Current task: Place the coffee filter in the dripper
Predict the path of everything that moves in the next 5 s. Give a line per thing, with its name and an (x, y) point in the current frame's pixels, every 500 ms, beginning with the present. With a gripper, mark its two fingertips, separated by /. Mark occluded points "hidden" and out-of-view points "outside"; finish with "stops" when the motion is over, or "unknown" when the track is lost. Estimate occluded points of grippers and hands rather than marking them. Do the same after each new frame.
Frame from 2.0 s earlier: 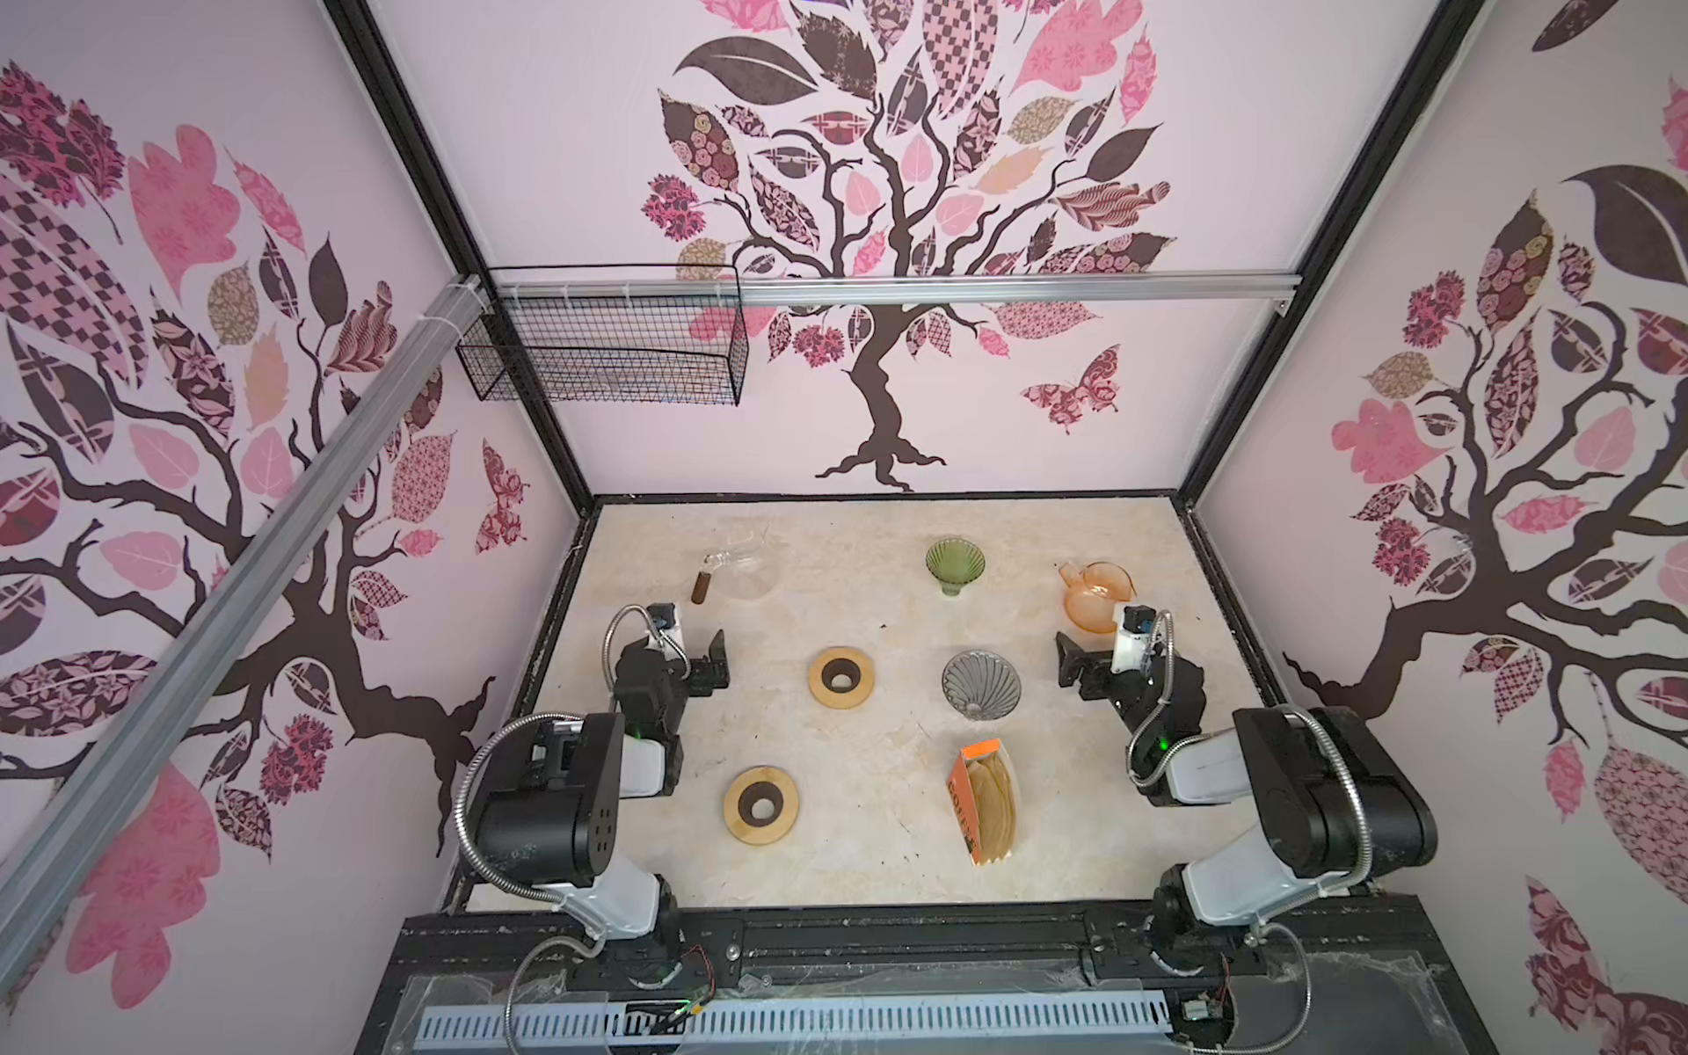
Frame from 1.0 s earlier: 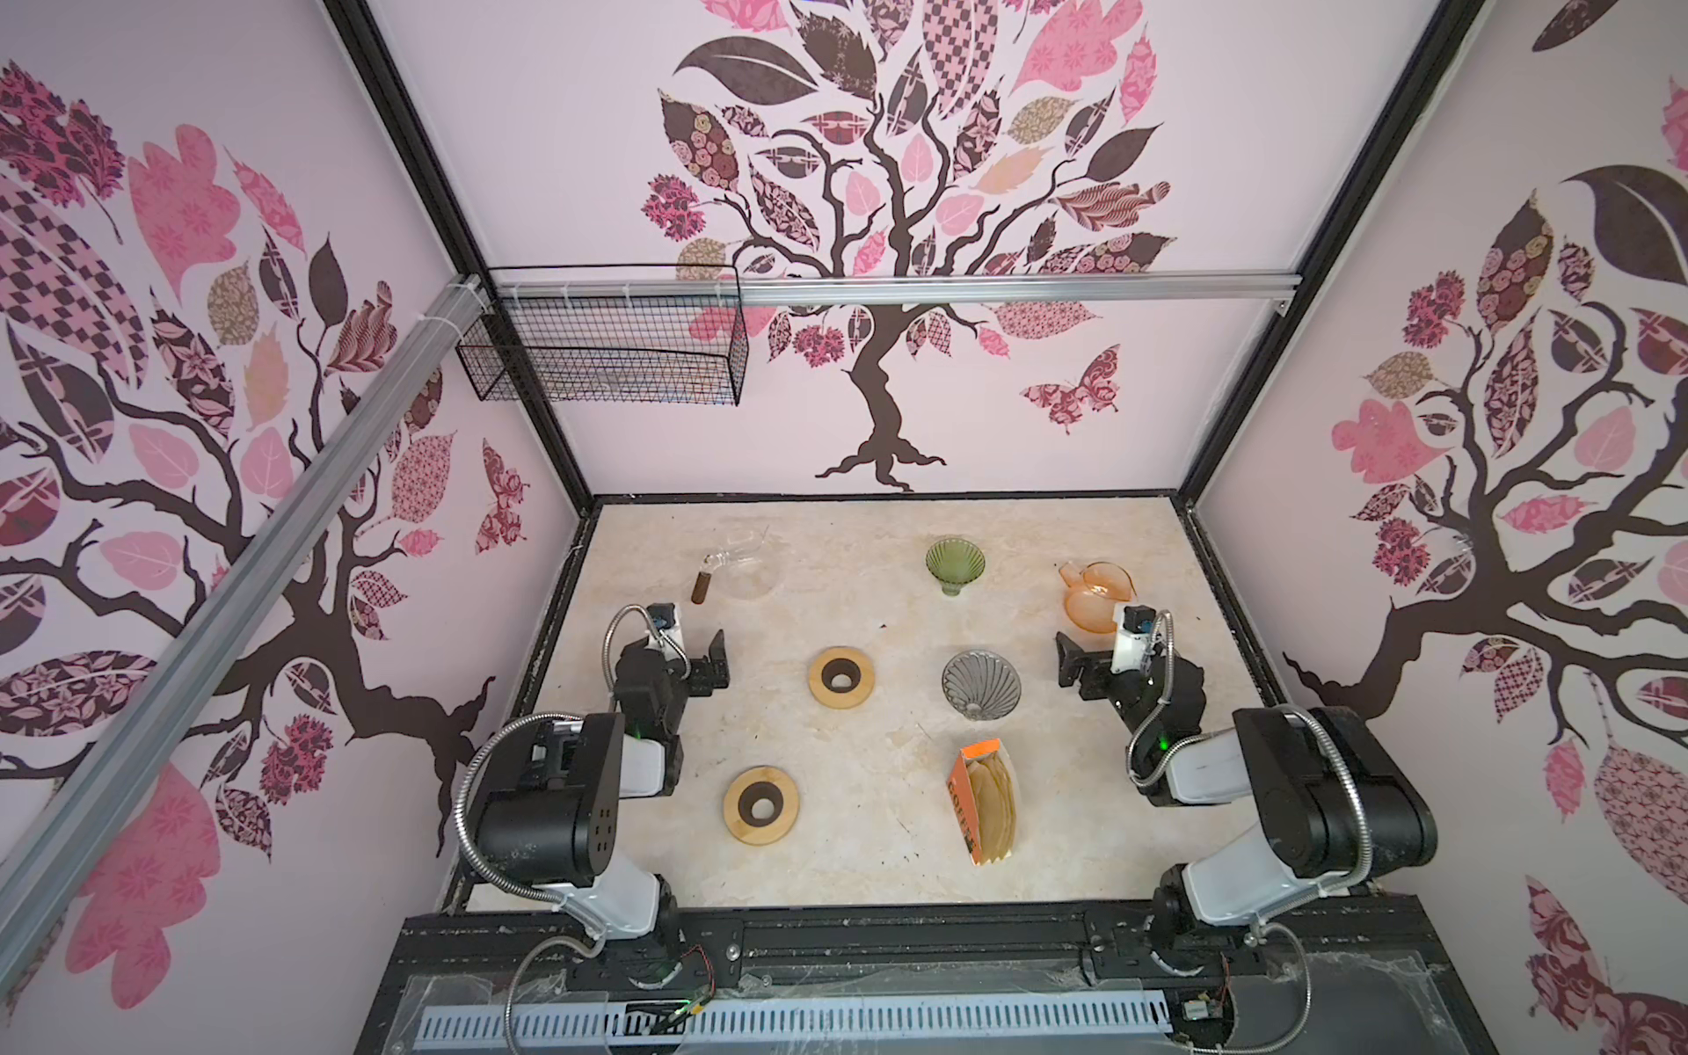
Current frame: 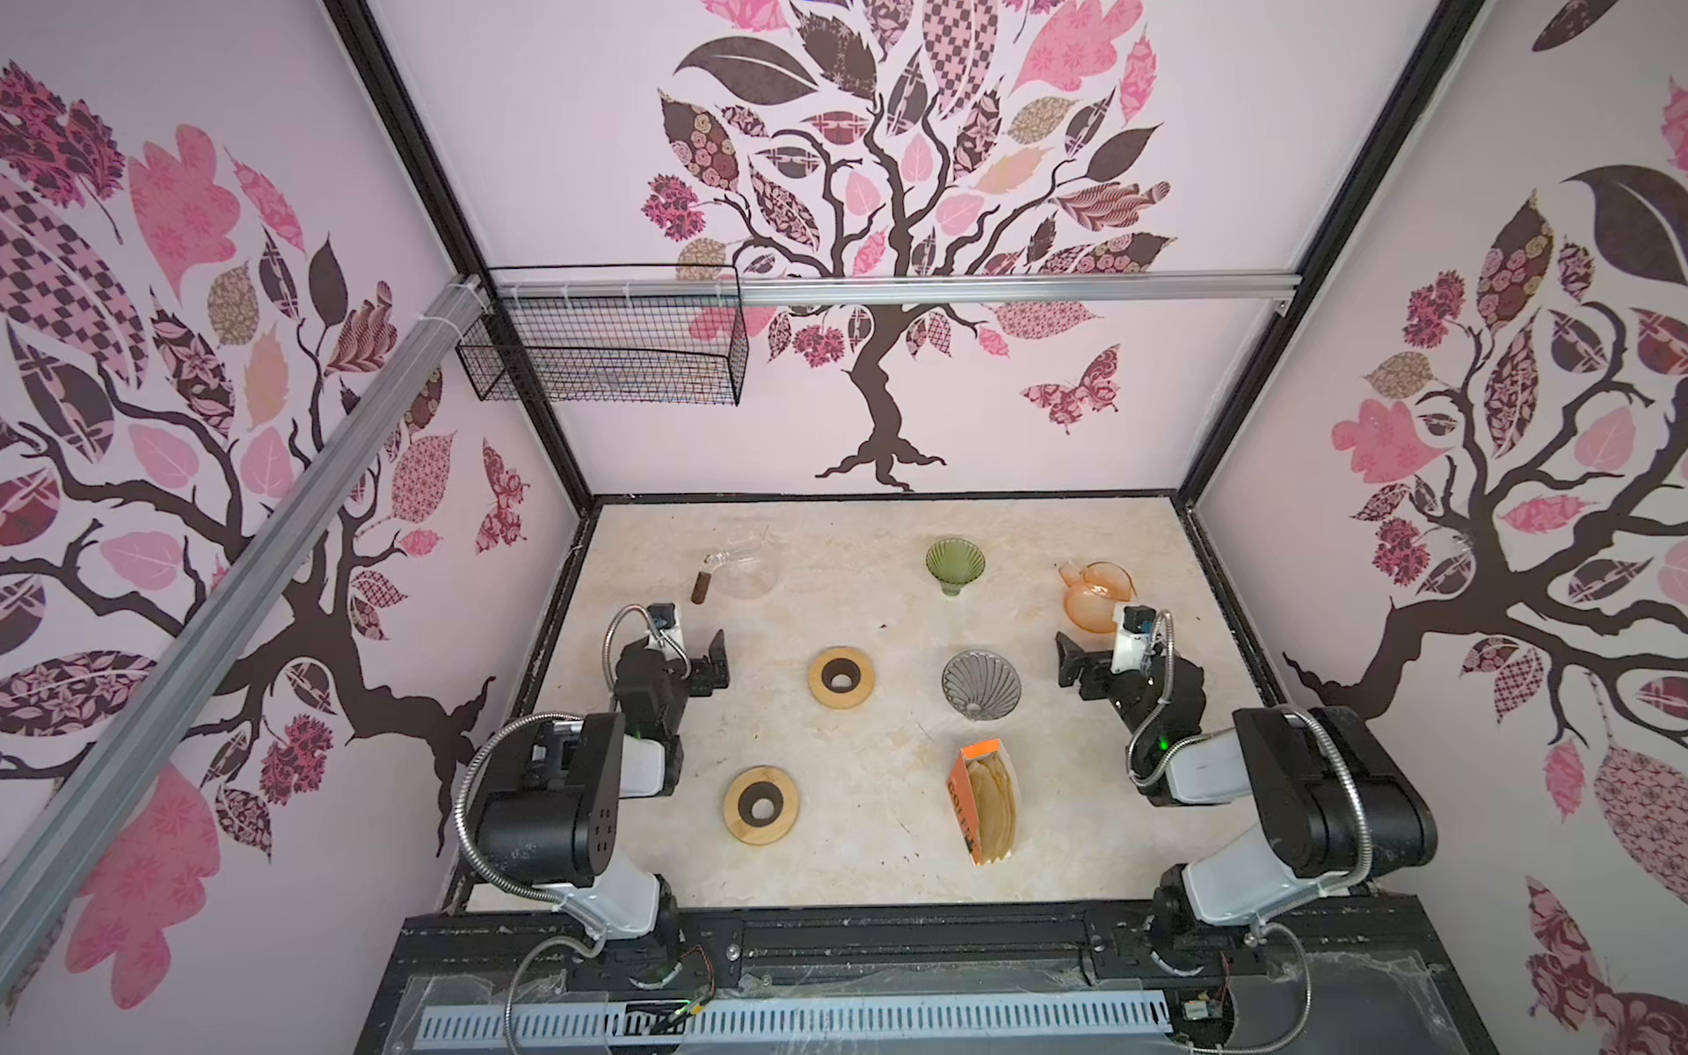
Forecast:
left gripper: (720, 628)/(672, 622) (720, 628)/(672, 622) (720, 628)/(672, 622) (719, 628)/(671, 622) (712, 628)/(665, 622) (687, 603)/(646, 601) (657, 591)/(624, 592) (711, 610)/(667, 601) (763, 647)/(718, 627) (796, 672)/(759, 648) (808, 670)/(779, 652)
right gripper: (1060, 630)/(1108, 628) (1060, 630)/(1108, 628) (1060, 630)/(1108, 628) (1061, 630)/(1108, 627) (1063, 628)/(1110, 625) (1082, 590)/(1125, 589) (1095, 547)/(1130, 547) (1008, 572)/(1044, 568) (957, 621)/(992, 614) stops

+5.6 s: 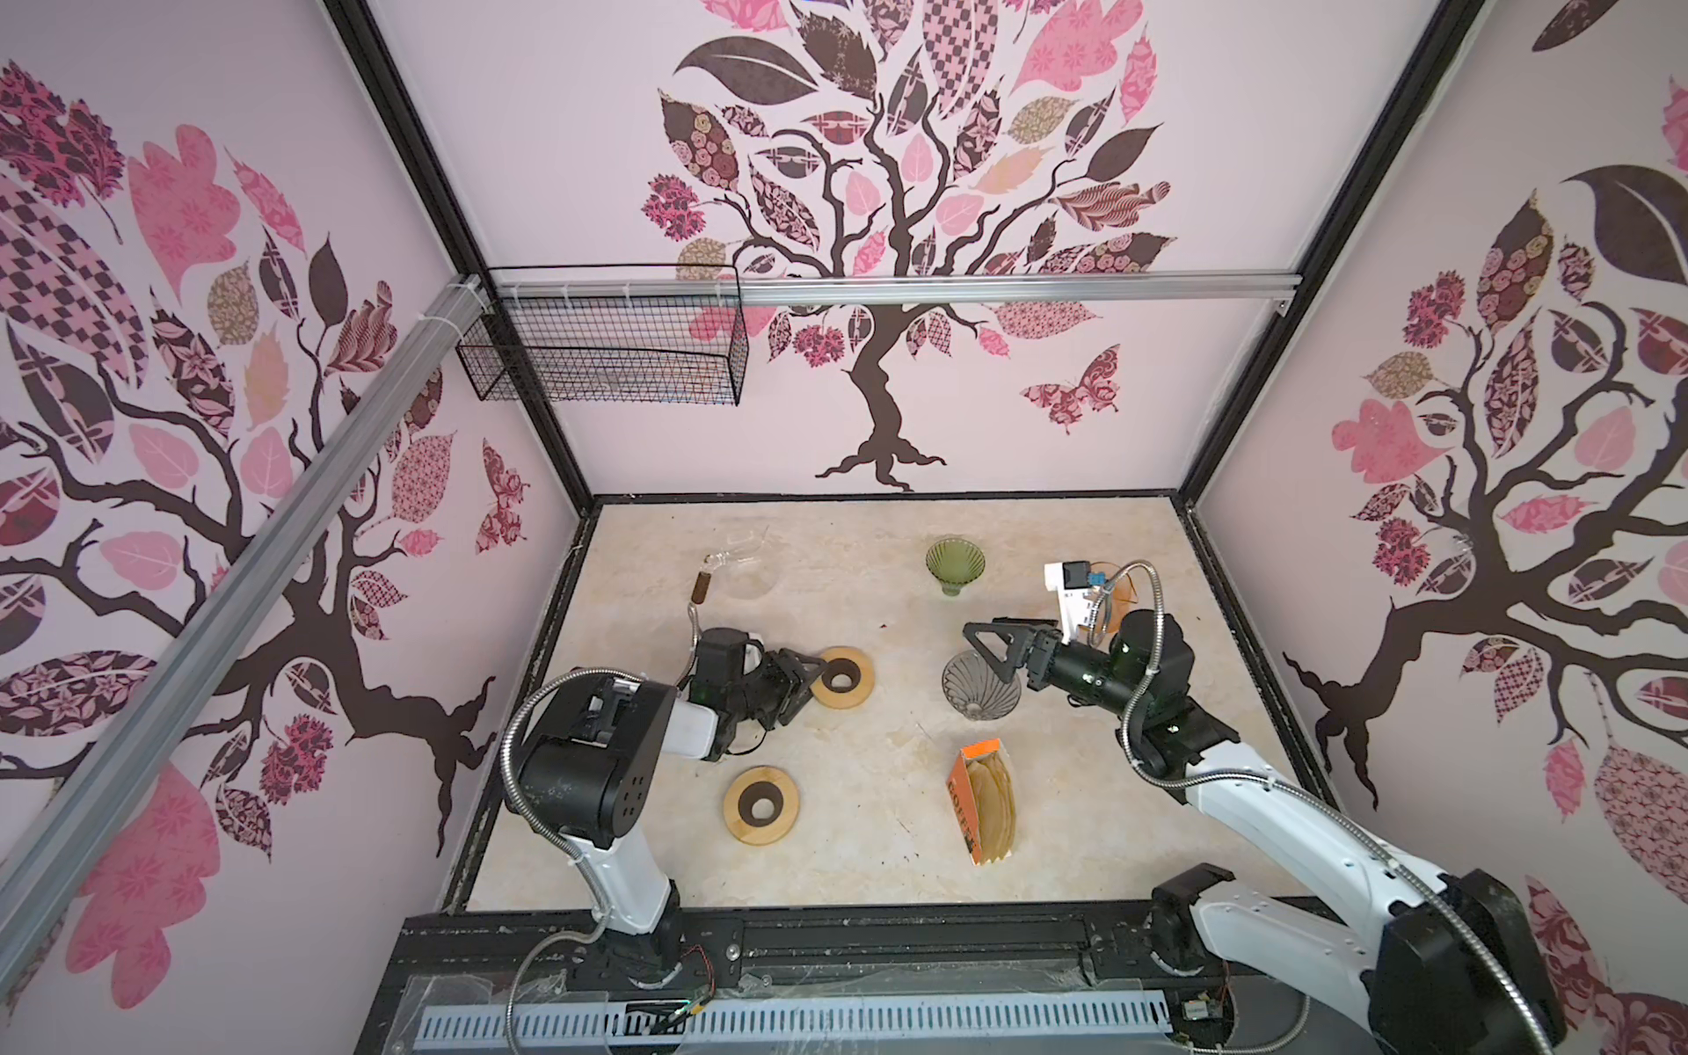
wooden ring dripper holder: (841, 678) (841, 677) (841, 675) (844, 671) (839, 643) (799, 585) (727, 528) (735, 529) stops
left gripper: (823, 667)/(802, 657) (824, 668)/(807, 662) (825, 670)/(811, 666) (826, 666)/(815, 671) (820, 641)/(809, 646) (778, 586)/(768, 592) (704, 529)/(698, 540) (714, 526)/(707, 536) stops
right gripper: (963, 628)/(994, 620) (963, 629)/(994, 621) (963, 630)/(994, 622) (960, 631)/(994, 622) (958, 634)/(990, 624) (944, 646)/(975, 632) (912, 674)/(939, 648) (907, 675)/(937, 648) (902, 678)/(934, 651) stops

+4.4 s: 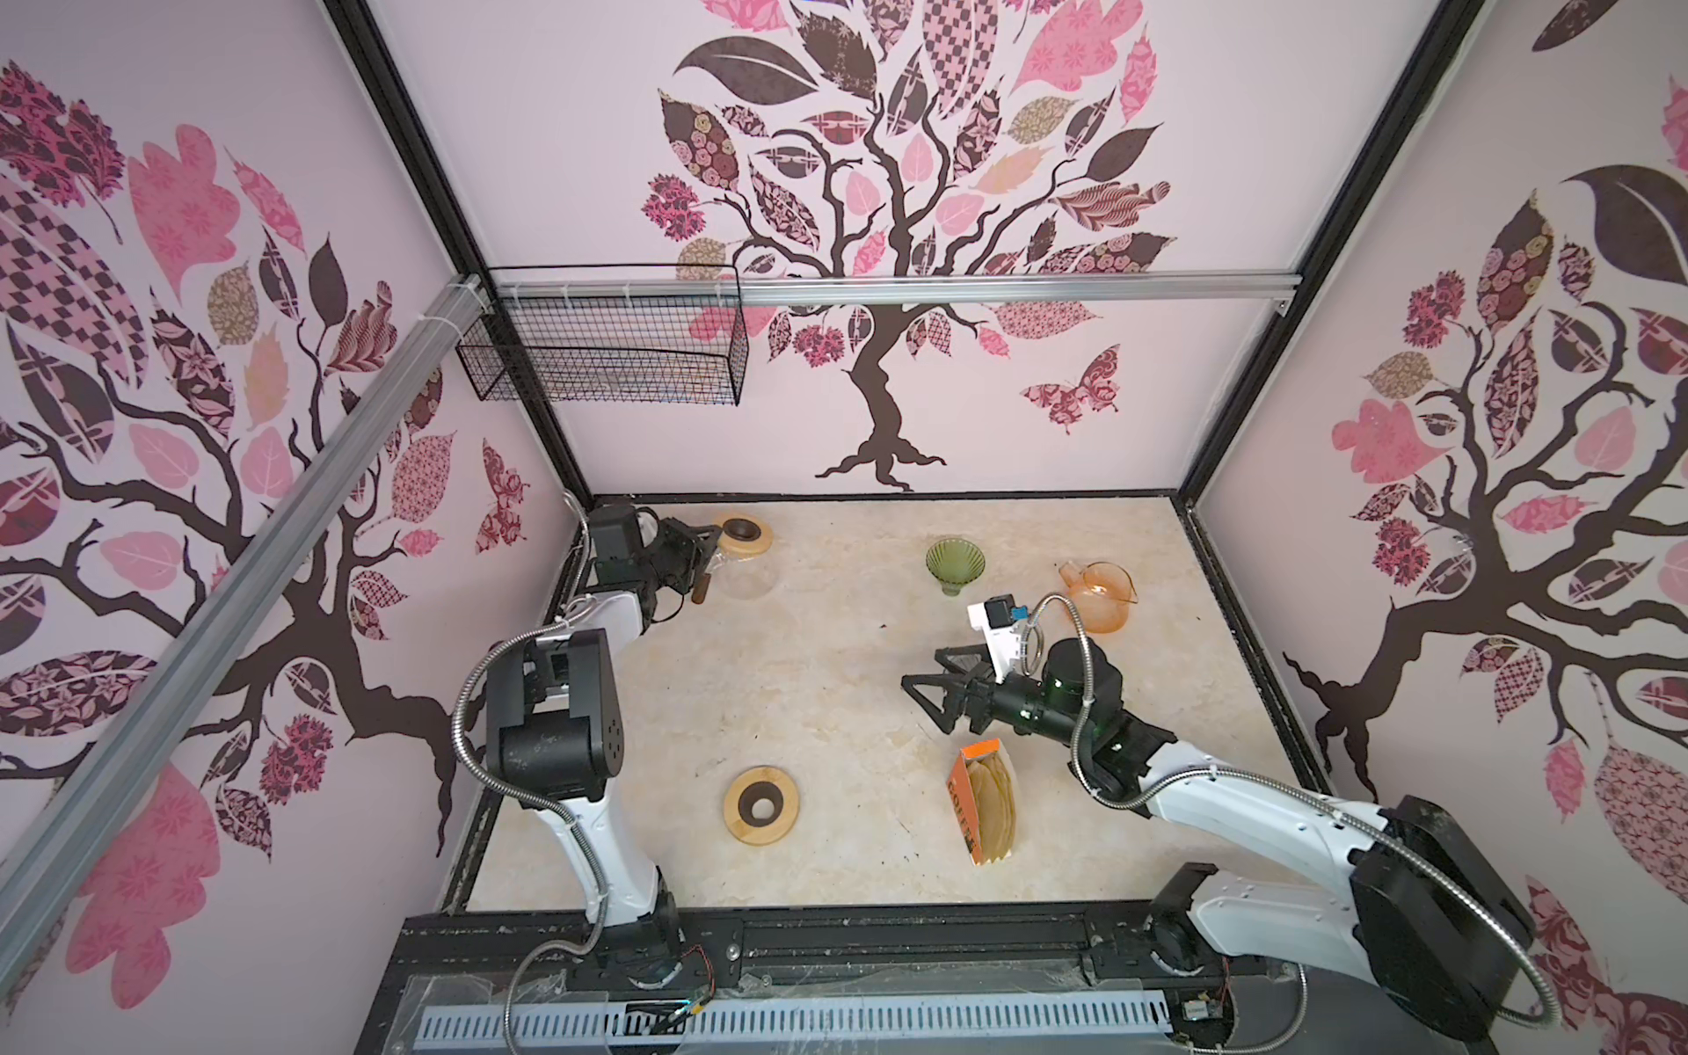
wooden ring dripper holder: (741, 533) (744, 533) (741, 530) (739, 530) (742, 531) (744, 533) (744, 533) (744, 533) (746, 533) (763, 541) (785, 551)
clear glass carafe with brown handle: (744, 567) (744, 567) (744, 567) (744, 567) (744, 567) (744, 567) (744, 567) (744, 567) (746, 567) (763, 575) (783, 585)
left gripper: (723, 527)/(715, 541) (725, 527)/(717, 541) (723, 522)/(715, 541) (716, 520)/(710, 541) (710, 513)/(702, 535) (706, 503)/(692, 527) (715, 501)/(699, 522) (728, 499)/(712, 527) (741, 494)/(721, 532) (762, 497)/(738, 541) (784, 502)/(757, 551)

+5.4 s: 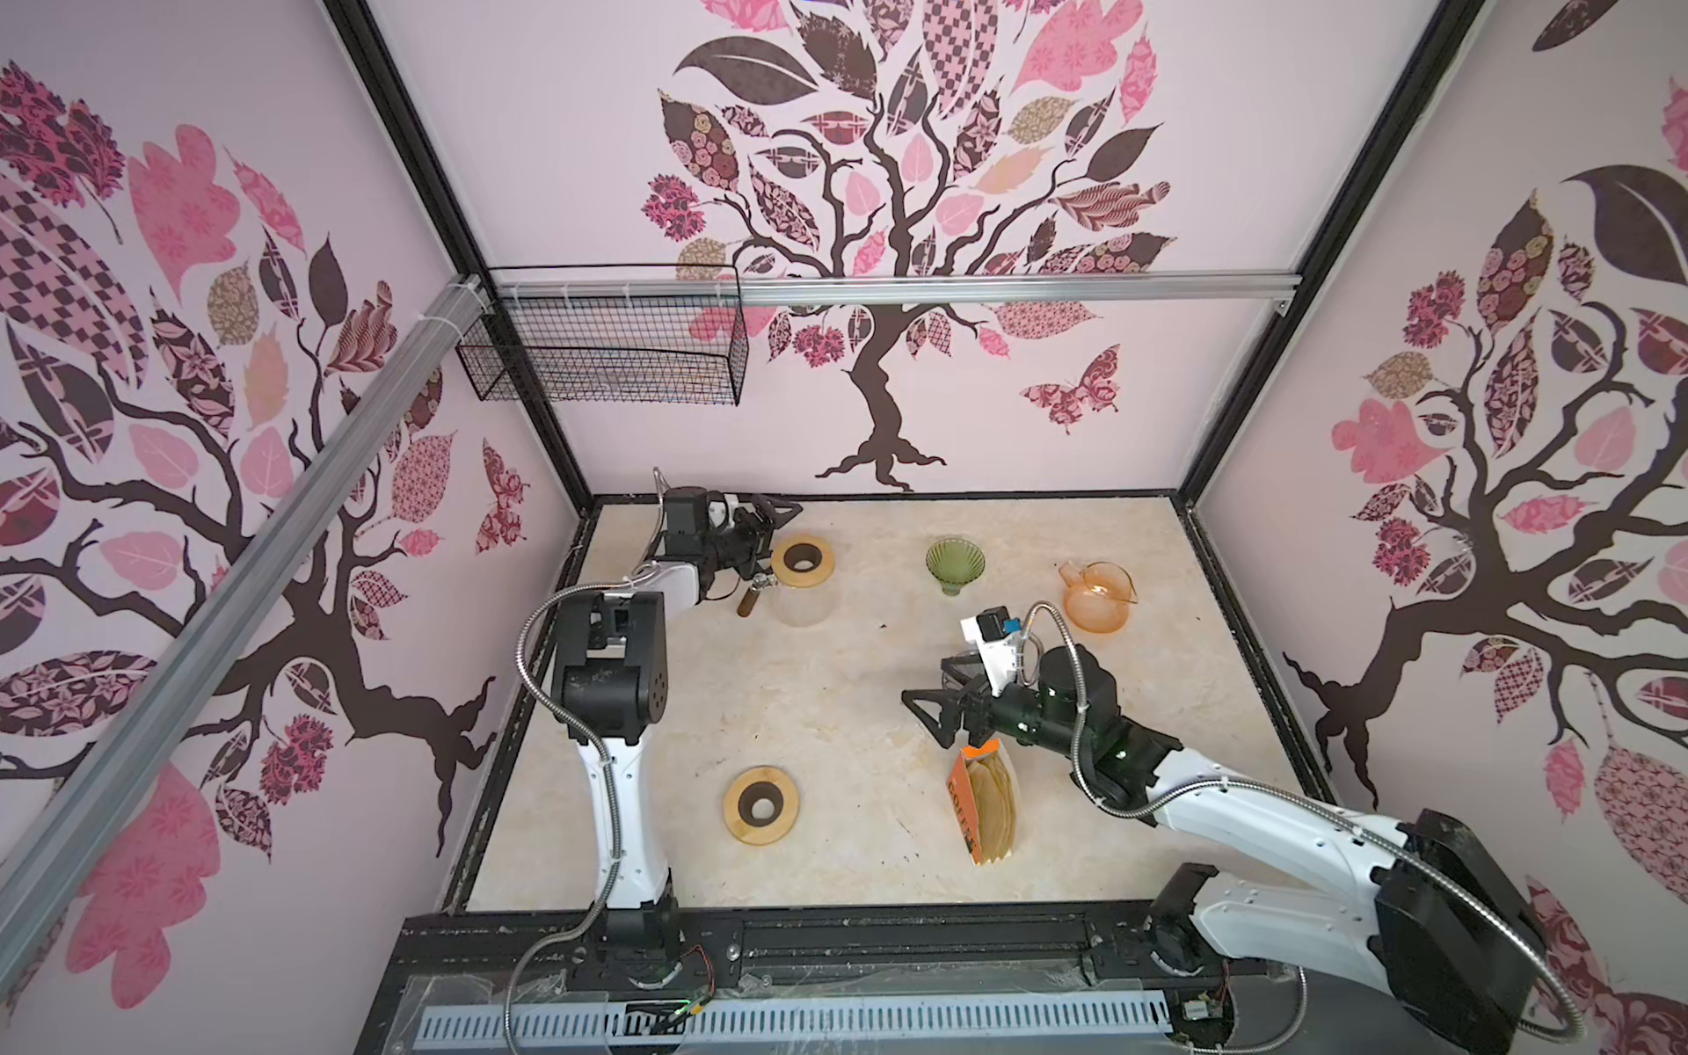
wooden ring dripper holder: (802, 559) (825, 572) (847, 586) stops
clear glass carafe with brown handle: (799, 593) (820, 605) (840, 617) stops
grey ribbed glass dripper: (981, 686) (981, 686) (981, 686) (981, 686) (981, 686) (981, 686) (981, 686) (981, 686) (976, 680) (976, 678) (986, 643)
left gripper: (802, 506)/(773, 559) (801, 503)/(774, 554) (799, 499)/(775, 550) (801, 577)/(788, 588) (803, 643)/(792, 630) (807, 654)/(789, 649) stops
right gripper: (902, 694)/(942, 662) (914, 682)/(958, 655) (926, 670)/(975, 648) (956, 652)/(991, 639) (987, 653)/(1007, 644) (1004, 673)/(1017, 662) (1003, 680)/(1014, 670) (1004, 683)/(1014, 676) (1000, 678)/(1010, 673) (1000, 675)/(1010, 670) (1012, 641)/(1022, 638)

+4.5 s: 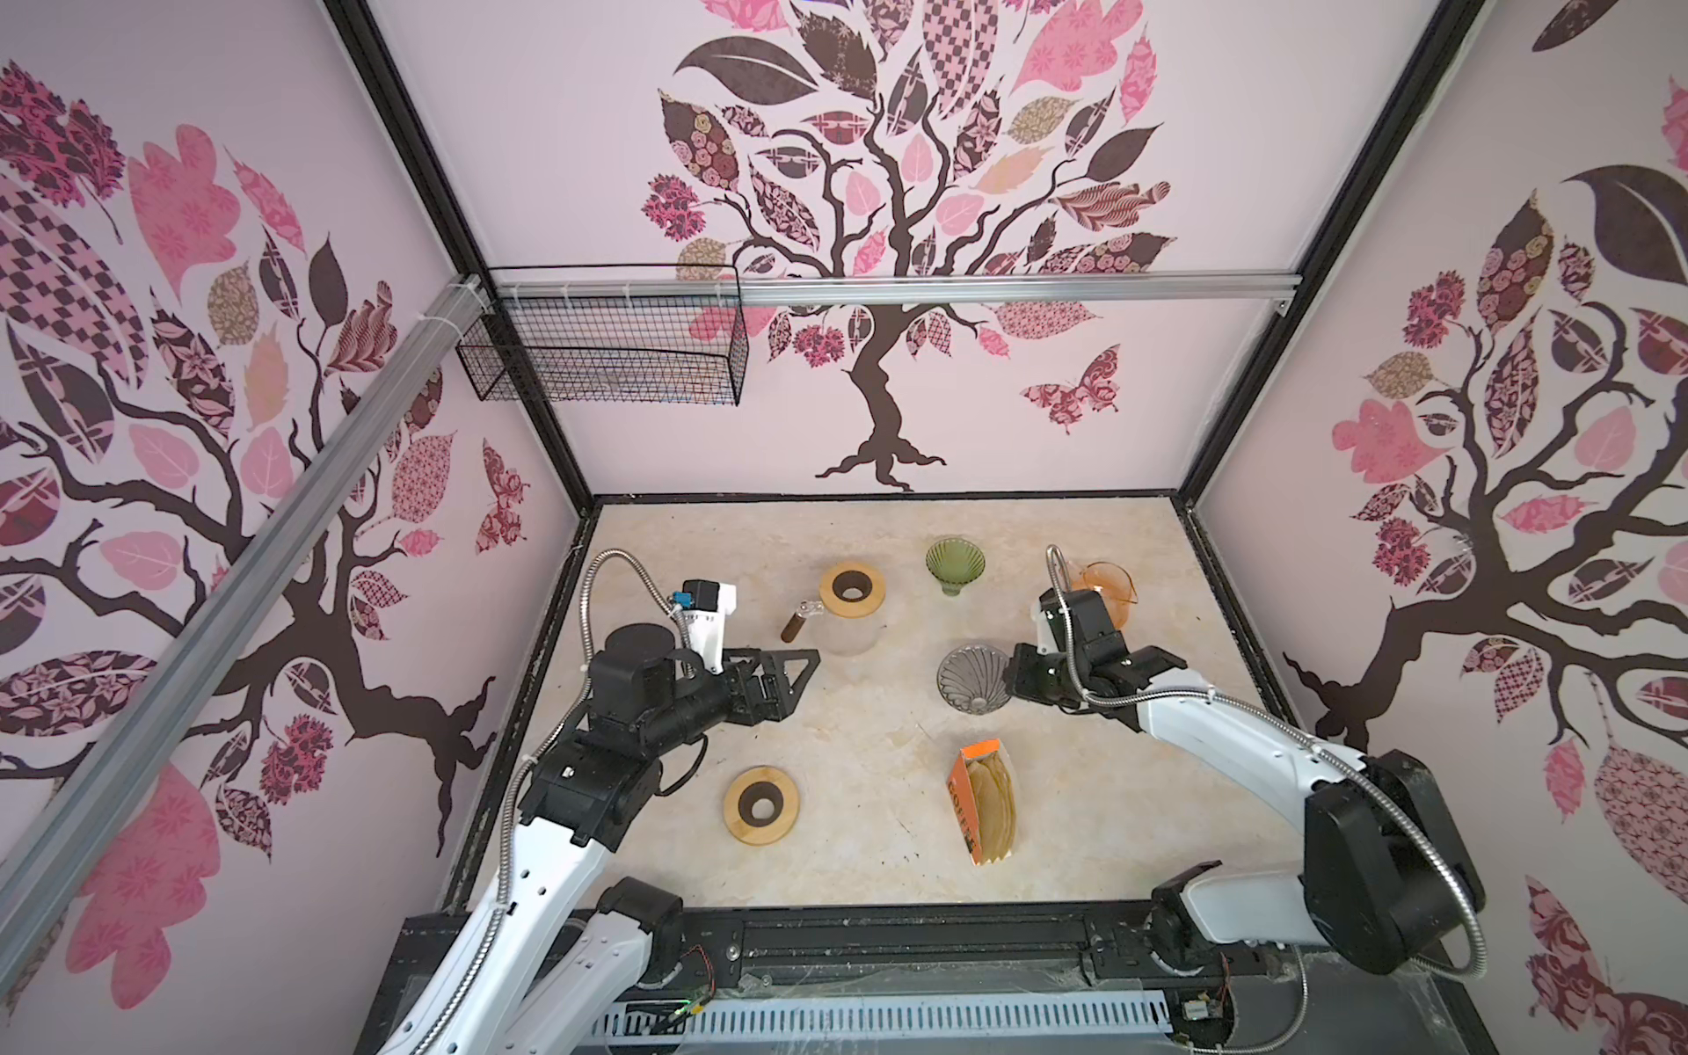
grey ribbed glass dripper: (976, 678) (986, 643) (967, 580) (902, 530) (870, 543) (852, 557) (852, 560) stops
left gripper: (820, 654)/(802, 649) (820, 654)/(802, 649) (816, 648)/(800, 642) (807, 559)/(783, 554) (770, 506)/(738, 501) (760, 522)/(731, 517) (769, 524)/(740, 519) (773, 525)/(746, 520) (792, 546)/(764, 532) (804, 559)/(778, 540) (807, 563)/(786, 543)
right gripper: (1000, 675)/(1010, 670) (1012, 641)/(1022, 638) (995, 577)/(1006, 577) (928, 527)/(939, 530) (894, 538)/(905, 541) (876, 546)/(886, 551) (874, 548)/(884, 553) stops

